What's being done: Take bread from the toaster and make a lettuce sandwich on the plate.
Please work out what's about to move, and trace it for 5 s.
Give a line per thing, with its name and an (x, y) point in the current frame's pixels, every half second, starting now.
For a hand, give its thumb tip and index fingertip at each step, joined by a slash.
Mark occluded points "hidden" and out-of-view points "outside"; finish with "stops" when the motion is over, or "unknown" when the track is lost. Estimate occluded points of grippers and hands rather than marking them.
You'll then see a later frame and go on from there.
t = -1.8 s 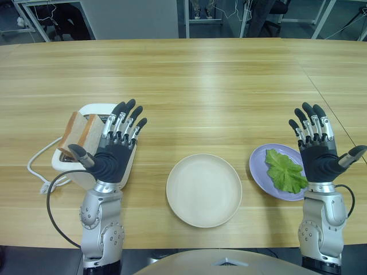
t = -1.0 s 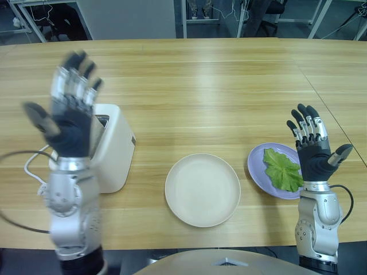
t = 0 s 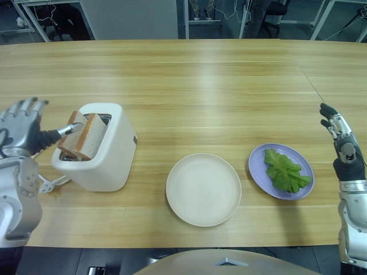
white bread slice: (75, 137) (75, 137) (77, 137) (81, 136) (88, 131) (73, 113) (93, 90) (168, 136) (205, 180) (207, 183) (209, 182)
white bread slice: (92, 139) (92, 139) (94, 138) (97, 137) (102, 136) (98, 136) (93, 137) (91, 138) (91, 138) (91, 138) hidden
green lettuce leaf: (286, 171) (286, 171) (286, 171) (286, 171) (290, 174) (288, 172) (287, 169) (281, 163) (265, 156) (237, 158) (212, 168)
left robot hand: (82, 125)/(47, 102) (88, 132)/(55, 112) (88, 135)/(56, 116) (87, 136)/(60, 118) (93, 133)/(81, 120) (72, 110)/(56, 98) (87, 82)/(69, 67) (165, 123)/(154, 108) (205, 166)/(200, 154) (207, 175)/(201, 154) (188, 164)/(176, 130)
right robot hand: (348, 152)/(322, 104) (352, 159)/(326, 108) (345, 156)/(323, 110) (335, 153)/(318, 113) (322, 163)/(311, 127) (301, 178)/(303, 148) (291, 180)/(292, 158) (288, 170)/(285, 157) (276, 161)/(273, 149) (250, 162)/(246, 149) (224, 170)/(220, 157)

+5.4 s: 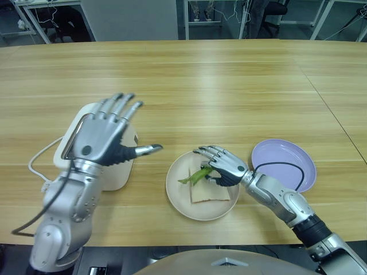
white bread slice: hidden hidden hidden (92, 135) (88, 126) (84, 117) (116, 121) (149, 124) (178, 130) (192, 150) (205, 170)
green lettuce leaf: (196, 175) (200, 174) (203, 172) (207, 170) (206, 173) (205, 175) (203, 178) (202, 180) stops
left robot hand: (161, 147)/(142, 103) (139, 143)/(121, 109) (117, 140)/(101, 115) (95, 136)/(80, 121) (85, 121)/(72, 111) (76, 107)/(63, 100) (109, 109)/(99, 100) (143, 111)/(135, 101) (173, 117)/(167, 105) (187, 136)/(182, 126) (201, 155)/(197, 146)
right robot hand: (206, 177)/(202, 165) (212, 183)/(208, 164) (219, 189)/(214, 162) (225, 195)/(220, 161) (223, 188)/(216, 166) (221, 181)/(213, 171) (231, 178)/(226, 156) (241, 175)/(239, 142) (248, 177)/(246, 134) (241, 199)/(232, 154) (233, 221)/(217, 175)

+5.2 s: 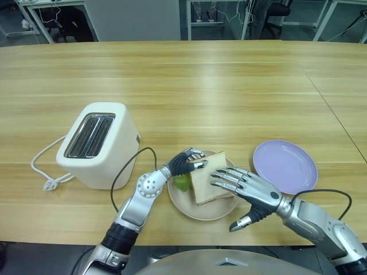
white bread slice: (212, 183) (212, 183) (212, 186) (212, 186) (212, 186) (212, 186) (208, 179) (205, 145) (207, 127) (208, 127) (204, 127)
white bread slice: (211, 178) (204, 179) (202, 182) (203, 181) (204, 181) (204, 181) (201, 174) (201, 139) (205, 120) (206, 120) (202, 120)
green lettuce leaf: (199, 181) (198, 182) (197, 184) (197, 184) (197, 184) (197, 184) (195, 177) (195, 142) (199, 122) (200, 122) (196, 123)
beige plate: (203, 185) (203, 185) (204, 188) (204, 188) (204, 188) (204, 188) (202, 181) (201, 145) (205, 125) (206, 126) (201, 126)
left robot hand: (207, 163)/(204, 155) (199, 165)/(195, 158) (201, 134)/(193, 89) (171, 137)/(170, 117) (158, 163)/(163, 156) (171, 222)/(176, 213) (182, 233)/(188, 222) (183, 177)/(188, 168) (180, 155)/(182, 148) (157, 156)/(164, 137) (89, 164)/(110, 88)
right robot hand: (231, 229)/(211, 183) (218, 221)/(202, 184) (214, 219)/(201, 187) (228, 193)/(219, 177) (236, 195)/(229, 187) (236, 239)/(228, 230) (224, 238)/(216, 229) (215, 185)/(210, 177) (223, 148)/(219, 140) (280, 130)/(270, 116) (365, 136)/(331, 91)

